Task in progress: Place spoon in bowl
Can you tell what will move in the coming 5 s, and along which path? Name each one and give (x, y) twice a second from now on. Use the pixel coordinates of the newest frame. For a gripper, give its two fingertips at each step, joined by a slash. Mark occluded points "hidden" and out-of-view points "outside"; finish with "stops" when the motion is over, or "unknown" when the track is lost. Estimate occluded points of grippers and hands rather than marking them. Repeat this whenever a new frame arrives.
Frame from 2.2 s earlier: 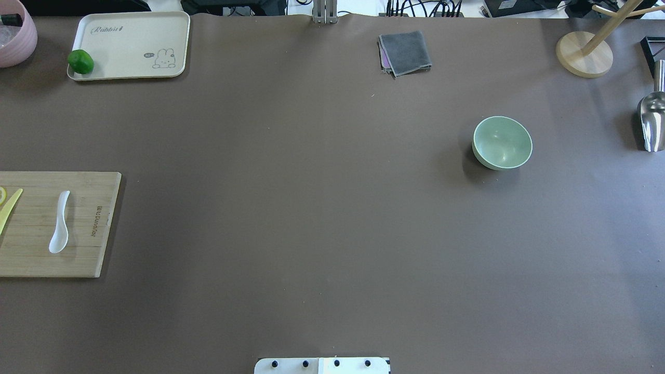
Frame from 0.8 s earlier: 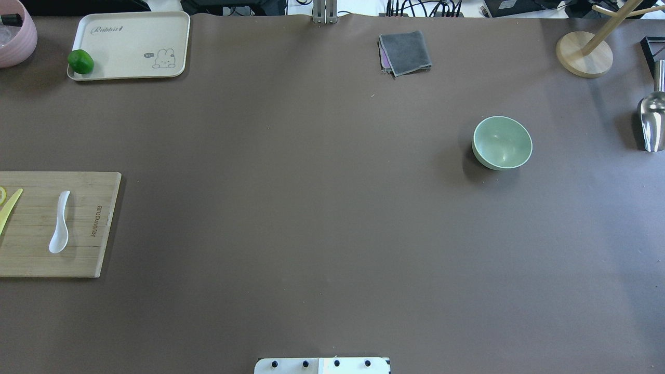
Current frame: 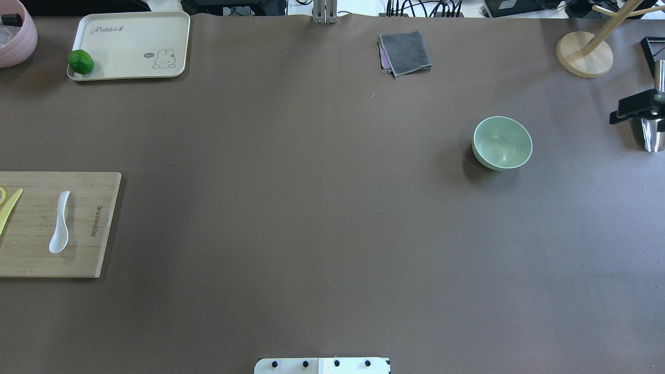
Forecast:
light green bowl: (502, 143) (502, 143) (502, 143) (502, 143) (502, 143) (502, 143) (488, 147) (421, 167) (355, 186) (318, 196) (319, 196)
robot's left gripper: outside outside outside outside outside outside outside outside outside outside outside/(5, 149)
robot's right gripper: (616, 117)/(661, 125) (530, 130)/(566, 139) (522, 125)/(558, 134) (543, 113)/(584, 119) (522, 127)/(561, 134) (517, 137)/(549, 145) (505, 144)/(522, 151) (451, 141)/(453, 142) (357, 181)/(358, 182) (336, 172)/(357, 182) (424, 95)/(468, 107)

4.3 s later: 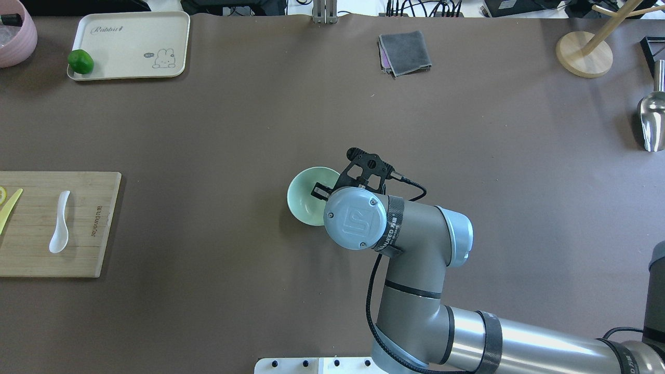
white soup spoon: (60, 223) (60, 223) (60, 223) (60, 223) (60, 223) (61, 223) (113, 202) (190, 186) (269, 189) (313, 190) (313, 190)
robot's left gripper: outside outside outside/(25, 172) (22, 195)/(55, 192) (48, 204)/(70, 202) (60, 203)/(73, 202) (116, 176)/(123, 175) (253, 163)/(259, 160) (295, 171)/(302, 167) (241, 178)/(278, 165) (86, 149)/(129, 148)
robot's right gripper: (340, 192)/(348, 196) (364, 124)/(403, 140) (519, 75)/(565, 81) outside outside outside outside outside outside outside outside

